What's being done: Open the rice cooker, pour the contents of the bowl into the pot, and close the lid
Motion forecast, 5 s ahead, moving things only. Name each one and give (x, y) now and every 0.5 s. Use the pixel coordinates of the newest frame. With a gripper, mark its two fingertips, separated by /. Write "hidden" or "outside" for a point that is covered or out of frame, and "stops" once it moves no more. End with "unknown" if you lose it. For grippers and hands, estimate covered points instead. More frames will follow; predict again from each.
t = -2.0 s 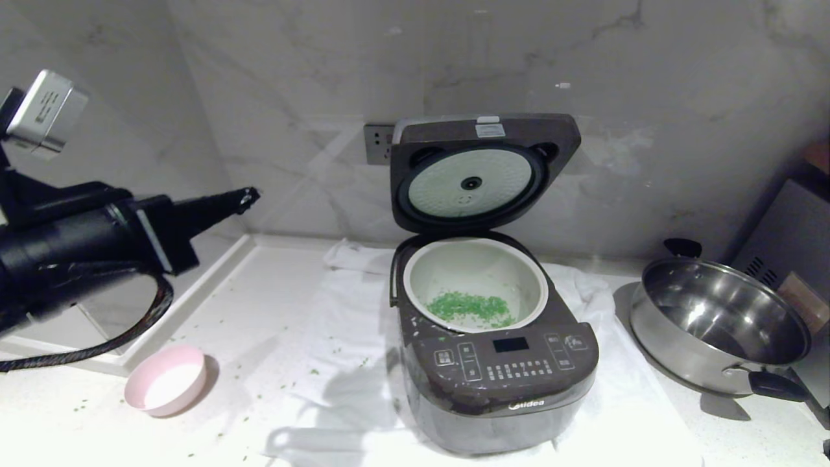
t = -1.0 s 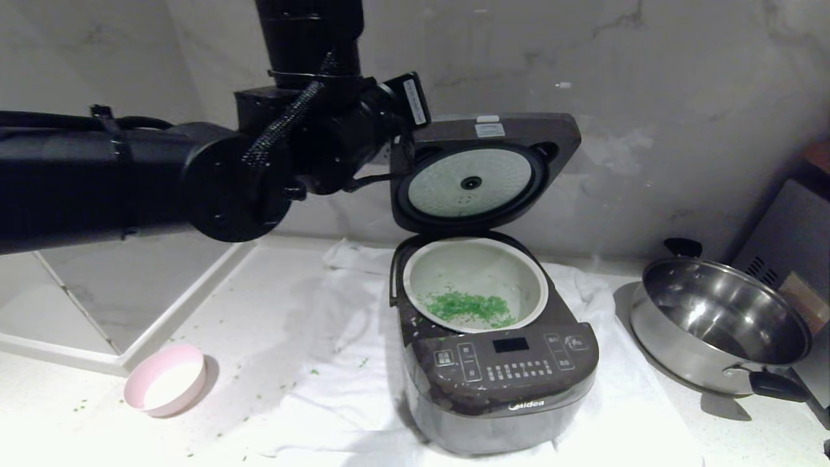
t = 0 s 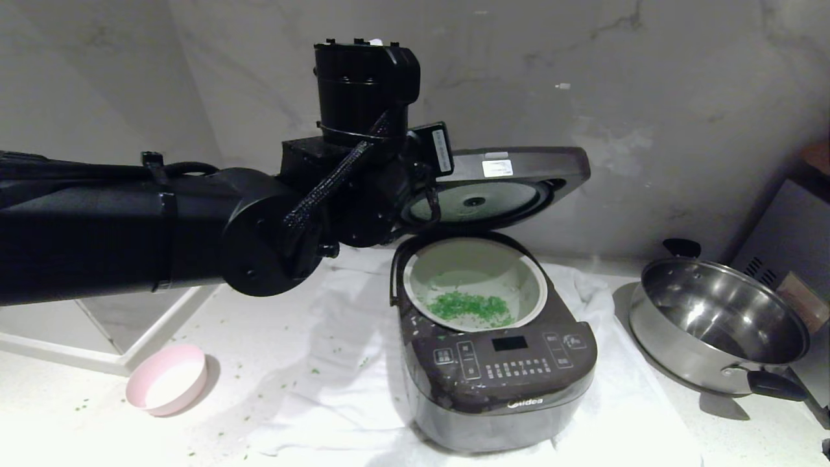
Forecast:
brown rice cooker lid: (486, 191) (491, 210) (495, 219) (495, 223) (495, 226) (495, 229) (493, 241) (492, 255) (491, 262) (490, 266) (489, 271)
robot's left gripper: (414, 150)/(417, 149) (404, 189)/(406, 189) (406, 209)/(409, 209) (421, 211)/(424, 210) (429, 209)/(432, 208) (430, 207)/(433, 206) (429, 207)/(431, 207) (428, 238)/(430, 238) (434, 273)/(437, 273) (431, 278)/(434, 278) (431, 282)/(433, 283)
robot's right gripper: outside outside outside outside (639, 117)/(640, 117) (556, 179)/(557, 179) (564, 222)/(565, 222) (569, 248)/(570, 248) (574, 265)/(575, 265) (572, 276)/(573, 276) (569, 286)/(570, 287)

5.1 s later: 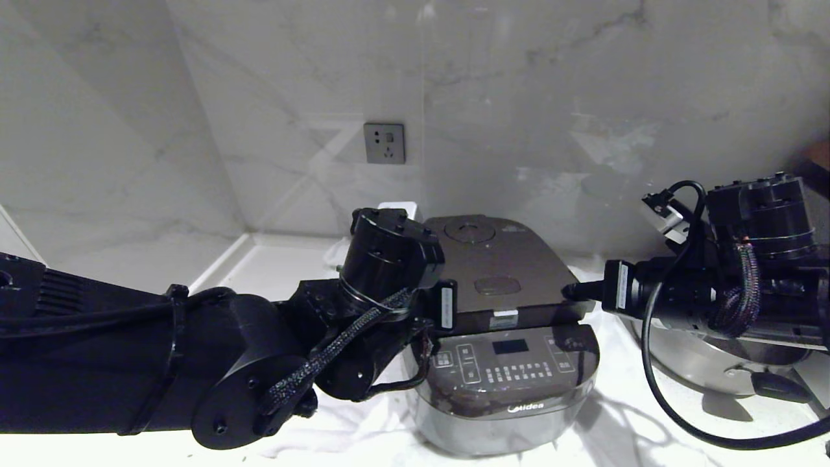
robot's left gripper: (431, 283)/(433, 284) (430, 295)/(432, 295) (429, 302)/(432, 302) (433, 308)/(435, 309) (434, 313)/(436, 313) (436, 288)/(438, 288) (409, 264)/(411, 264) (254, 247)/(257, 247) outside outside outside
robot's right gripper: (569, 288)/(570, 288) (564, 297)/(565, 297) (558, 304)/(559, 304) (557, 313)/(558, 313) (556, 315)/(557, 315) (557, 294)/(557, 295) (564, 290)/(565, 290) (568, 285)/(569, 285) (572, 287)/(573, 287) stops

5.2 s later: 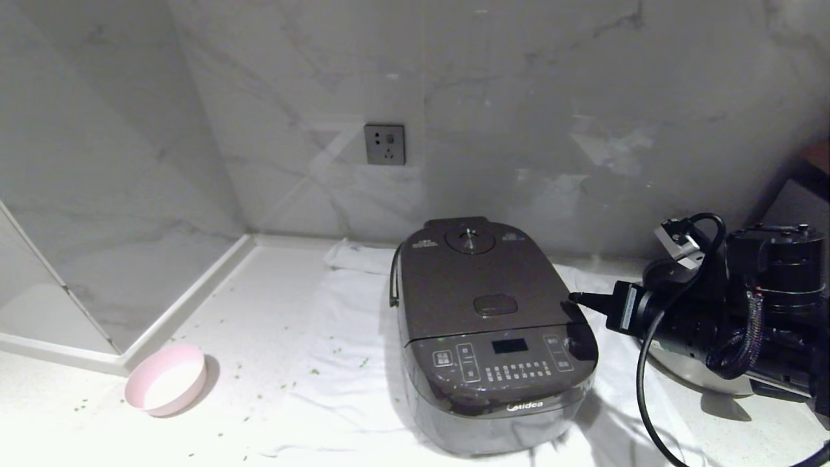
robot's right gripper: (575, 294)/(576, 294) (587, 307)/(588, 307) (552, 309)/(553, 309) (536, 323)/(537, 323) (536, 324)/(537, 324) (553, 337)/(554, 337) (567, 336)/(568, 336) (575, 339)/(576, 339) (571, 347)/(572, 347) (599, 312)/(600, 312) (739, 258)/(741, 258)

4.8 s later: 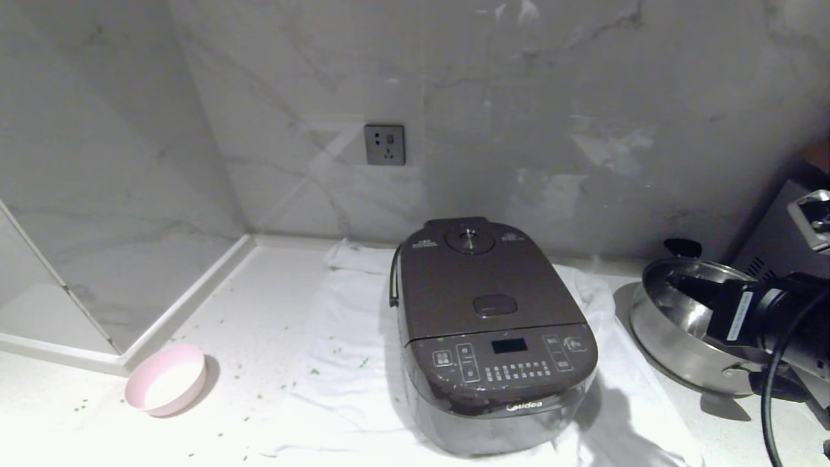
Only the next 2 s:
robot's right gripper: (671, 276)/(673, 276) outside outside outside outside

